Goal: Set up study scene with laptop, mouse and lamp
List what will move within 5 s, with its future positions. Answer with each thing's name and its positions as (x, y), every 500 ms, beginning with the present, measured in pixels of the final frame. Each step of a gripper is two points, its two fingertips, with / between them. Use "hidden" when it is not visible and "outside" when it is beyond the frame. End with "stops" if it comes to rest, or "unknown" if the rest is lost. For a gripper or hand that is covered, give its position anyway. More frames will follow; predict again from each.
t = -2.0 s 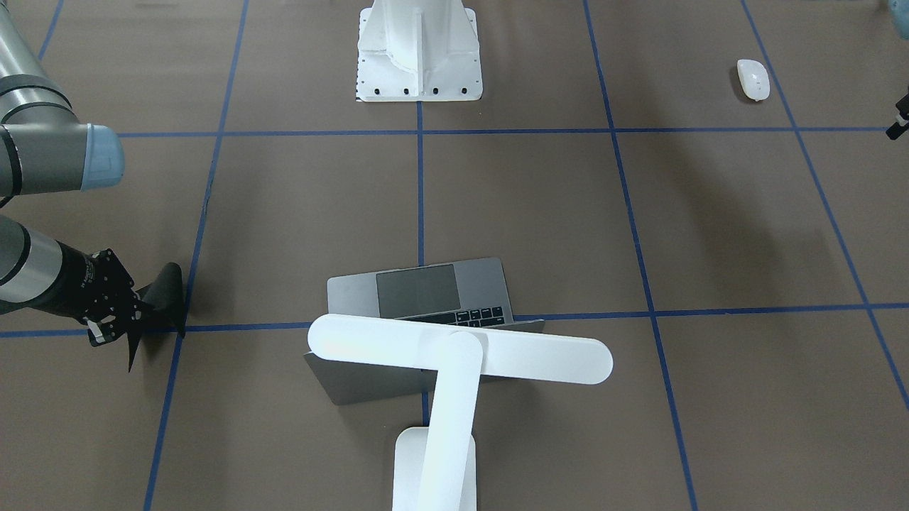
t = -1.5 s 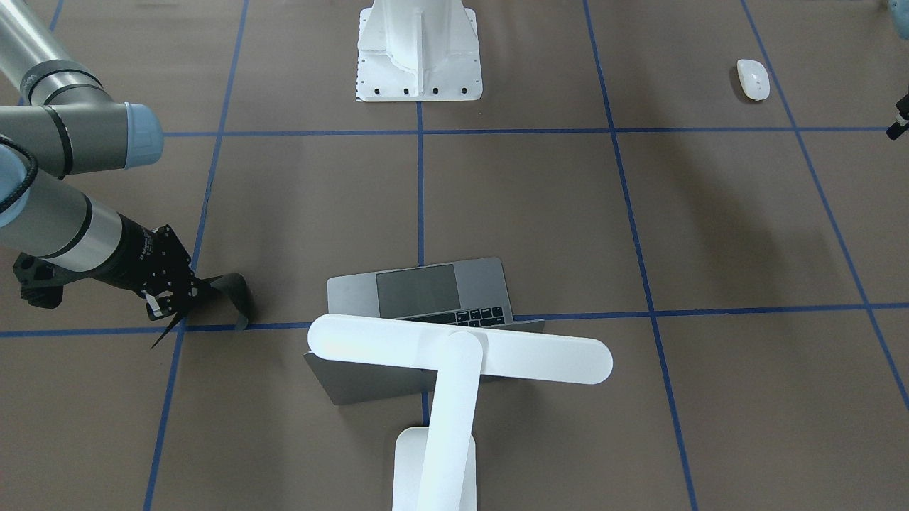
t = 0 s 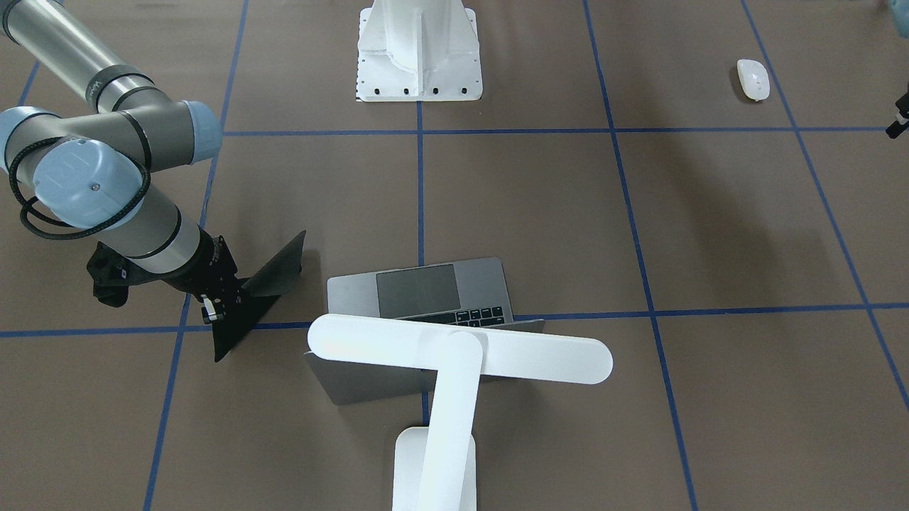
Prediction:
black mouse pad: (260, 295) (277, 307) (280, 310) stops
robot's left gripper: outside/(891, 136) outside/(891, 137) outside/(891, 137) outside/(891, 137) outside/(891, 138) outside/(896, 142) outside/(898, 145) outside/(899, 140) outside/(885, 128) outside/(867, 111) (898, 96)/(855, 87)
robot's right gripper: (244, 298)/(244, 298) (253, 330)/(253, 330) (277, 339)/(277, 339) (277, 344)/(276, 339) (269, 359)/(261, 316) (257, 349)/(224, 317) (189, 350)/(137, 338) (30, 332)/outside outside outside outside

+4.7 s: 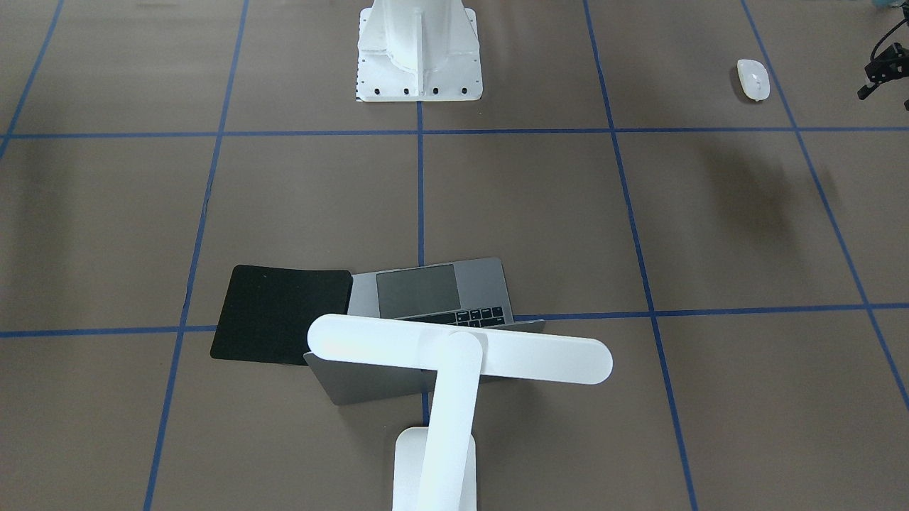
robot's left gripper: (905, 108)/(862, 97) (877, 101)/(834, 93) (834, 97)/(791, 91) (816, 87)/(774, 86) (797, 79)/(756, 75) (792, 73)/(751, 68) (788, 72)/(748, 67) (784, 75)/(745, 72) (776, 78)/(737, 75) (772, 77)/(734, 74) (763, 77)/(738, 75)

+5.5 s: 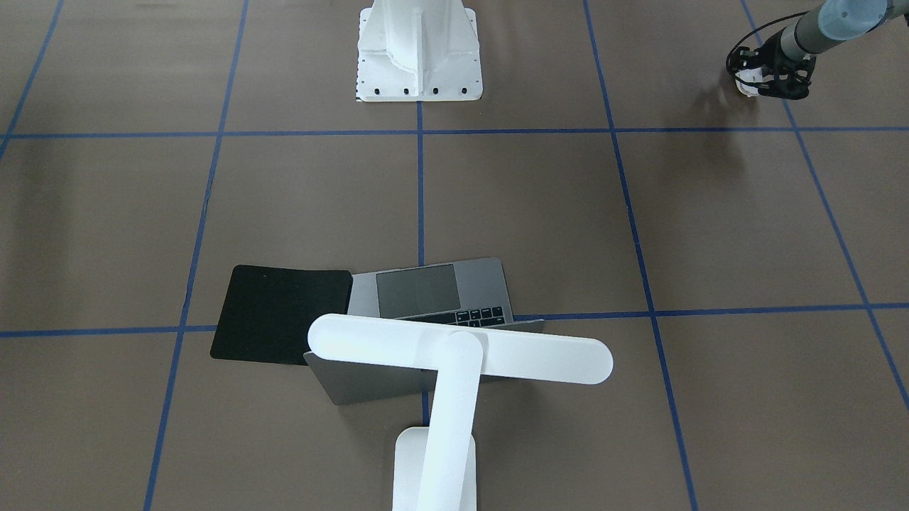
white computer mouse: (748, 78) (716, 83) (683, 89) (649, 94) (574, 124) (485, 159) (391, 197) (349, 227) (307, 256) (281, 279) (283, 288)
robot's left gripper: (757, 74)/(732, 71) (730, 64)/(707, 60) (698, 66)/(675, 62) (655, 90)/(630, 86) (587, 119)/(560, 118) (496, 153)/(465, 153) (406, 194)/(372, 196) (338, 239)/(302, 243) (299, 261)/(262, 266) (298, 272)/(262, 277) (298, 267)/(255, 273)

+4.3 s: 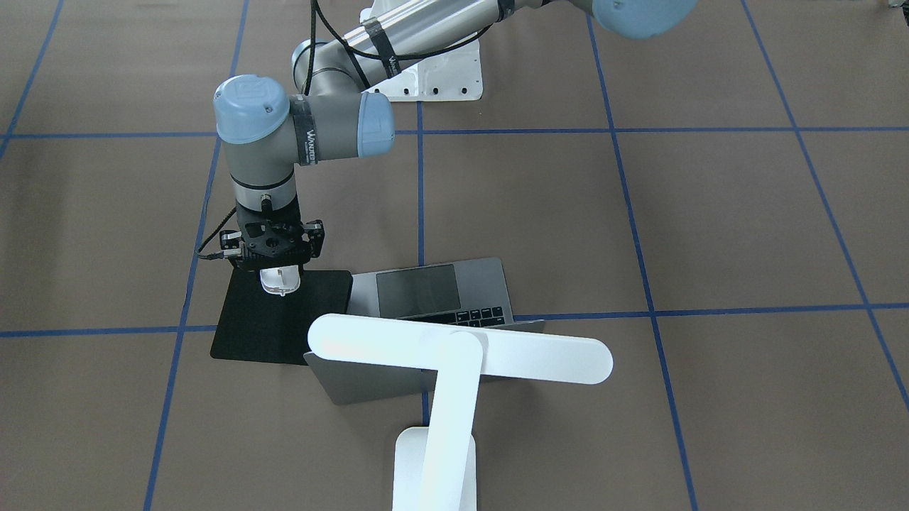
robot's left gripper: (298, 271)/(261, 276) (297, 268)/(258, 274) (296, 266)/(252, 272) (290, 257)/(238, 262) (310, 237)/(254, 238) (423, 223)/(368, 219) (612, 208)/(558, 195) (826, 201)/(767, 183) outside outside outside

